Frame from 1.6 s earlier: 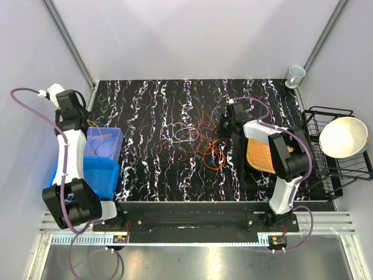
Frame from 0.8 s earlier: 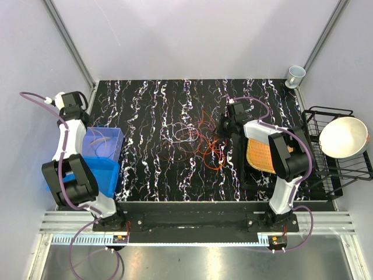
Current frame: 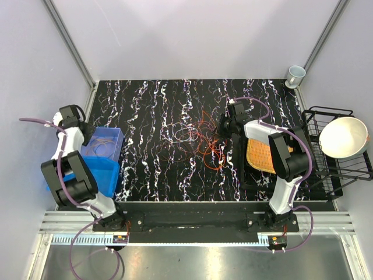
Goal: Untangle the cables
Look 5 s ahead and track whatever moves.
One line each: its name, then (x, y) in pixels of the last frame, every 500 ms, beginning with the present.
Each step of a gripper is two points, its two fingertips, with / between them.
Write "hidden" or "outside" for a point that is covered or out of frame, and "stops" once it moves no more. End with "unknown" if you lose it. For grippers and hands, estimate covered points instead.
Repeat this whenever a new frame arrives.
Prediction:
orange cable: (208, 142) (207, 141) (206, 139) (204, 129) (204, 129) (204, 135) (203, 135) (201, 135) (198, 136) stops
white cable: (180, 132) (180, 132) (180, 132) (180, 132) (180, 132) (181, 132) (179, 131) (177, 129) (175, 128) stops
dark brown cable: (177, 150) (177, 150) (177, 150) (177, 150) (177, 150) (178, 150) (163, 131) (143, 106) (147, 116) (149, 121) (147, 122)
robot's left gripper: (88, 140)/(92, 133) (89, 119)/(103, 106) (146, 123)/(160, 121) (161, 134)/(172, 134) (164, 148)/(175, 149) (168, 151)/(170, 151) (164, 130)/(164, 130) (123, 48)/(123, 48) (152, 96)/(152, 96) (149, 95)/(149, 95) (143, 94)/(143, 94)
robot's right gripper: (212, 135)/(212, 135) (210, 135)/(210, 135) (205, 120)/(205, 120) (210, 80)/(210, 80) (207, 120)/(215, 124) (208, 123)/(216, 127) (209, 125)/(216, 128) (209, 125)/(216, 129) (205, 128)/(212, 131) (181, 141)/(188, 140) (163, 144)/(170, 142)

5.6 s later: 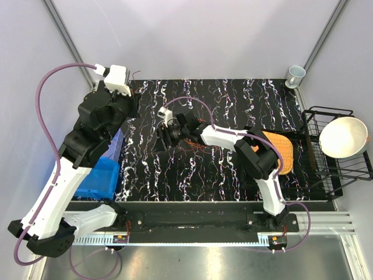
dark brown cable: (147, 123) (147, 123) (147, 123) (147, 123) (147, 123) (146, 121) (147, 119) (158, 130) (169, 146) (174, 150) (177, 152)
robot's left gripper: (140, 93)/(140, 93) (140, 93)/(140, 93) (139, 93)/(139, 93) (137, 93)/(137, 93) (136, 93)/(136, 93) (131, 90)/(131, 90) (136, 85)/(137, 85) (135, 100)/(157, 101) (140, 129)/(158, 133) (143, 150)/(160, 152) (150, 156)/(168, 165)
robot's right gripper: (153, 152)/(159, 147) (153, 155)/(159, 150) (156, 158)/(158, 156) (157, 160)/(157, 160) (155, 162)/(157, 160) (157, 164)/(157, 164) (157, 165)/(157, 165) (163, 150)/(163, 150) (168, 139)/(168, 139) (175, 134)/(178, 134) (187, 128)/(193, 129)

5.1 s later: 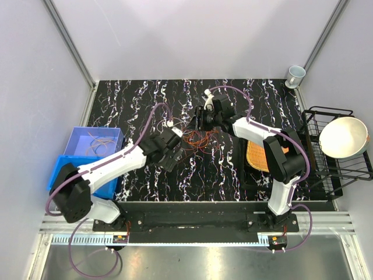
dark brown cable: (178, 153) (175, 149) (171, 144) (167, 139) (153, 119) (152, 119) (158, 130) (165, 141) (167, 143) (168, 138) (170, 131)
robot's left gripper: (150, 154)/(167, 165) (148, 156)/(161, 167) (153, 158)/(156, 160) (154, 155)/(154, 155) (147, 103)/(147, 103) (148, 92)/(148, 92) (162, 124)/(162, 124) (167, 129)/(167, 129) (170, 128)/(170, 128) (173, 118)/(173, 118) (172, 109)/(172, 109)
robot's right gripper: (187, 128)/(193, 129) (188, 128)/(193, 128) (187, 129)/(193, 129) (188, 129)/(193, 129) (188, 128)/(193, 129) (187, 128)/(195, 128) (191, 115)/(195, 104) (181, 107)/(178, 97) (179, 122)/(172, 116) (174, 132)/(171, 122) (163, 138)/(166, 128)

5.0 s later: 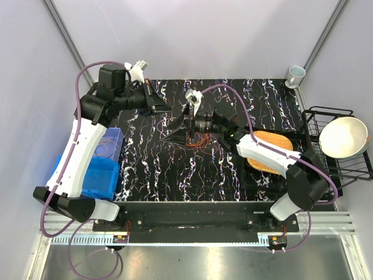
dark brown cable: (170, 131) (170, 130) (171, 132) (171, 128) (170, 120) (171, 120) (172, 120) (168, 121) (128, 125) (80, 130) (64, 150)
robot's left gripper: (172, 109)/(172, 109) (168, 105)/(168, 105) (166, 106)/(167, 105) (135, 125)/(152, 122) (146, 128)/(162, 131) (165, 128)/(179, 135) (172, 125)/(180, 129) (175, 126)/(175, 126) (127, 105)/(127, 105) (81, 109)/(81, 109) (62, 138)/(62, 138)
robot's right gripper: (163, 138)/(166, 128) (165, 135)/(168, 129) (166, 131)/(166, 131) (164, 115)/(164, 115) (165, 111)/(165, 111) (166, 112)/(166, 112) (166, 113)/(166, 113) (163, 113)/(176, 110) (197, 110)/(214, 112) (196, 119)/(212, 120) (193, 121)/(208, 122)

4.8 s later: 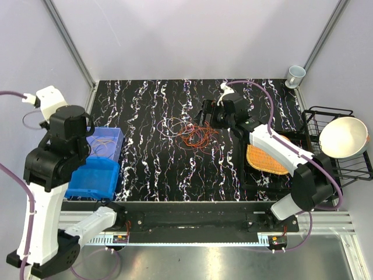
dark brown cable: (55, 134) (73, 166) (85, 175) (85, 177) stops
robot's left gripper: (66, 123)/(66, 123) (69, 153)/(69, 153) (82, 161)/(82, 161) (87, 166)/(87, 166) (80, 172)/(90, 152) (108, 141)/(126, 129) (156, 132)/(172, 130) (161, 127)/(176, 125) (157, 134)/(173, 131) (160, 134)/(173, 133) (167, 132)/(167, 132)
robot's right gripper: (195, 120)/(210, 122) (192, 123)/(207, 124) (191, 126)/(206, 128) (191, 127)/(206, 129) (191, 128)/(206, 130) (193, 127)/(208, 129) (203, 126)/(219, 129) (204, 130)/(220, 134) (203, 131)/(218, 135) stops

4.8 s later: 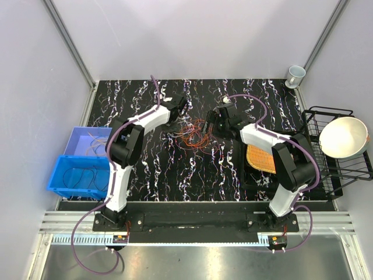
white cable: (176, 127) (176, 129) (168, 116) (171, 113) (165, 122) (144, 129) (110, 145) (82, 161) (93, 174) (96, 180) (96, 180)
robot's left gripper: (166, 133)/(168, 132) (164, 132)/(164, 132) (157, 109)/(157, 109) (160, 119)/(160, 119) (158, 117)/(158, 117) (130, 124)/(130, 124) (91, 146)/(91, 146) (68, 165)/(68, 165) (56, 179)/(73, 157) (99, 134)/(120, 123) (138, 125)/(155, 120)
robot's right gripper: (202, 131)/(217, 136) (202, 132)/(217, 137) (202, 134)/(216, 139) (201, 135)/(215, 140) (201, 135)/(215, 140) (201, 135)/(215, 139) (200, 134)/(214, 139) (199, 136)/(213, 140) stops

